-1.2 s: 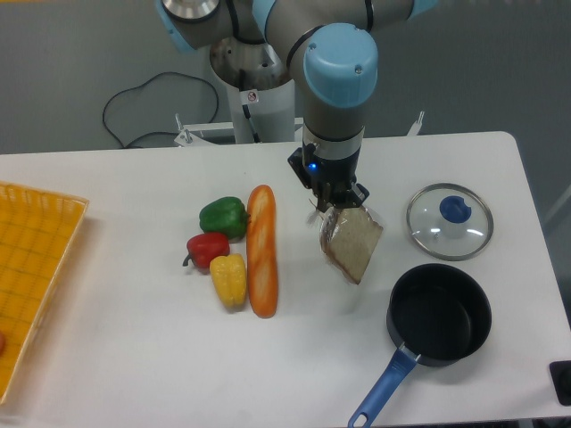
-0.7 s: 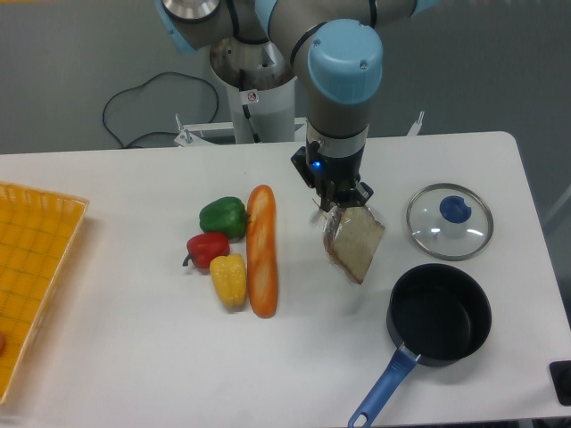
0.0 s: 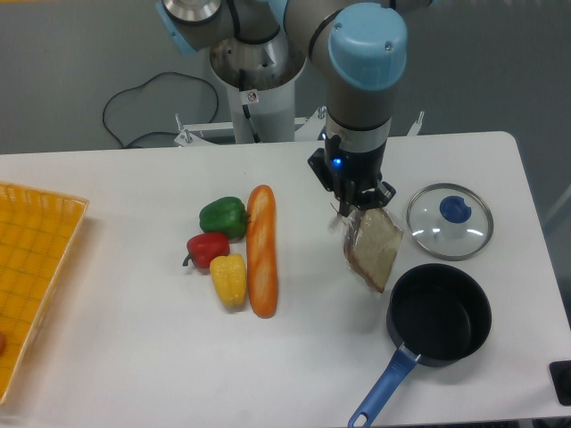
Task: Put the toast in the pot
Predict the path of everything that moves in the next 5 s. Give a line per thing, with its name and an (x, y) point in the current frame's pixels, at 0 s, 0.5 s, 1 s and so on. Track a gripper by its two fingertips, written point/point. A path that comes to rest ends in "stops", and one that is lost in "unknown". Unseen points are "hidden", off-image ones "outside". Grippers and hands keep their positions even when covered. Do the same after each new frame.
plastic-wrapped toast slice: (372, 248) (394, 264) (412, 281) (428, 297) (440, 309) (440, 310) (439, 313) (432, 314) (430, 313) (428, 315) (426, 317)
gripper: (345, 212)/(345, 212) (367, 227)/(367, 227) (393, 243)/(393, 243) (413, 262)/(413, 262) (417, 276)/(417, 276) (416, 277)/(416, 277) (417, 282)/(417, 282) (410, 284)/(410, 284) (409, 283)/(409, 283) (408, 288)/(401, 283) (422, 294)/(385, 268)

